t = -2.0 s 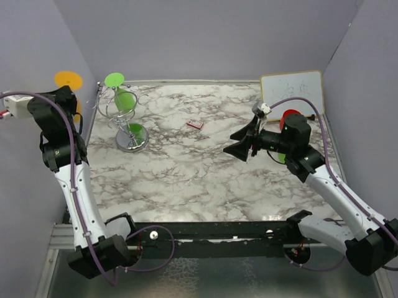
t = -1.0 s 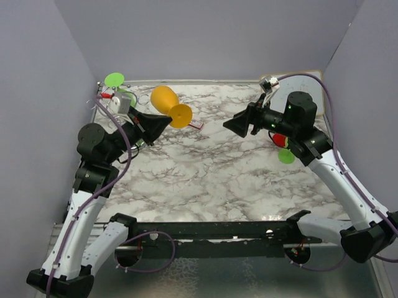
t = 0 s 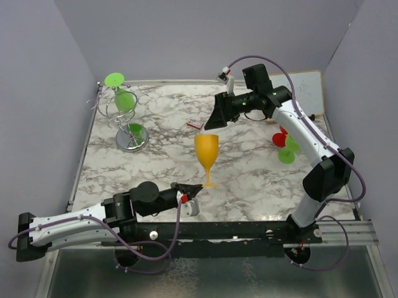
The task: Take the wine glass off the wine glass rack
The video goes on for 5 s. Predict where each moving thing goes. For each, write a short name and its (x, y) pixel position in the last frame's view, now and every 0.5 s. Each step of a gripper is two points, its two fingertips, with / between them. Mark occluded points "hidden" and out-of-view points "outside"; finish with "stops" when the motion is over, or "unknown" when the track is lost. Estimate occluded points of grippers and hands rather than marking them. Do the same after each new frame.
orange wine glass: (206, 155) (210, 161) (215, 165) (249, 139) (262, 125) (266, 126) stops
robot's left gripper: (202, 185)/(202, 186) (205, 190)/(205, 191) (203, 190)/(204, 195) (187, 160)/(200, 184) (170, 147)/(189, 167) (164, 145)/(185, 164) (164, 140)/(186, 158) (181, 101)/(205, 116) (116, 54)/(138, 49) (91, 73)/(101, 57) (97, 83)/(105, 70)
robot's right gripper: (205, 128)/(212, 124) (203, 145)/(209, 141) (208, 153)/(208, 153) (243, 125)/(244, 125) (257, 112)/(259, 112) (257, 118)/(260, 118) (250, 111)/(268, 112) (243, 120)/(262, 114) (236, 127)/(250, 120) (234, 128)/(247, 120) (233, 129)/(246, 120)

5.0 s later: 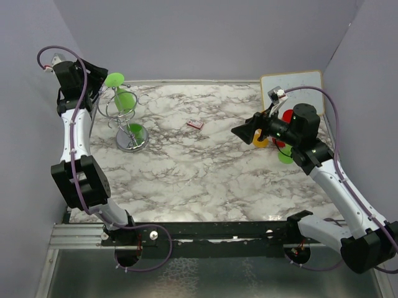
green wine glass: (123, 96) (123, 96) (123, 96) (123, 96) (123, 96) (120, 95) (118, 89) (120, 79) (133, 52) (183, 65) (206, 129)
robot's left gripper: (98, 82)/(105, 70) (104, 82)/(110, 74) (106, 82)/(110, 76) (106, 83)/(107, 79) (105, 82)/(107, 78) (107, 79)/(107, 78) (105, 72)/(105, 72) (107, 65)/(107, 65) (118, 37)/(118, 37) (191, 79)/(192, 79) (217, 159)/(217, 160)
robot's right gripper: (233, 129)/(246, 120) (233, 129)/(246, 121) (232, 129)/(245, 121) (232, 129)/(245, 121) (232, 129)/(245, 121) (232, 130)/(245, 121) (232, 130)/(244, 122) (232, 130)/(244, 122) (231, 130)/(244, 122) (236, 124)/(251, 118) (246, 109)/(264, 103)

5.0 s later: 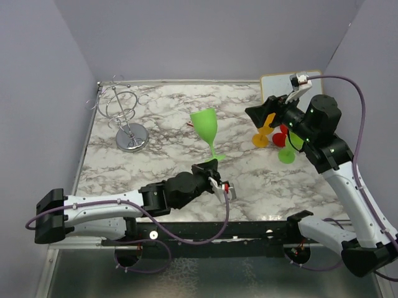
green wine glass: (206, 130) (213, 147) (220, 155) (221, 155) (224, 145) (233, 132) (242, 130) (244, 143) (258, 142) (269, 145) (272, 146)
robot's left gripper: (216, 160)/(217, 160) (216, 177)/(215, 177) (220, 185)/(220, 185) (220, 184)/(220, 184) (222, 174)/(219, 190) (212, 159)/(221, 179) (178, 135)/(200, 153) (159, 129)/(186, 141) (160, 129)/(186, 141) (158, 129)/(184, 141) (154, 127)/(181, 138)
robot's right gripper: (246, 109)/(264, 103) (224, 118)/(238, 113) (224, 138)/(234, 135) (227, 143)/(228, 143) (231, 135)/(232, 135) (250, 121)/(251, 121) (256, 123)/(257, 123) (257, 135)/(258, 136) (275, 137)/(277, 138) (285, 143)/(287, 143) (285, 140)/(291, 143)

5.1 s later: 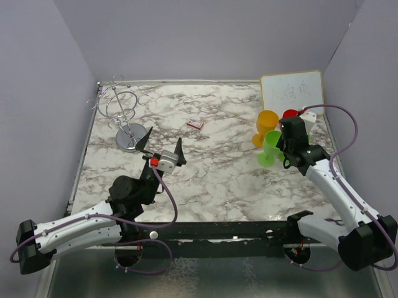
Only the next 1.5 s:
robot's left gripper: (154, 127)/(180, 137) (147, 124)/(174, 133) (131, 117)/(160, 121) (111, 80)/(142, 75)
robot's right gripper: (284, 140)/(292, 143) (279, 132)/(297, 137) (271, 124)/(296, 124) (279, 109)/(307, 104)

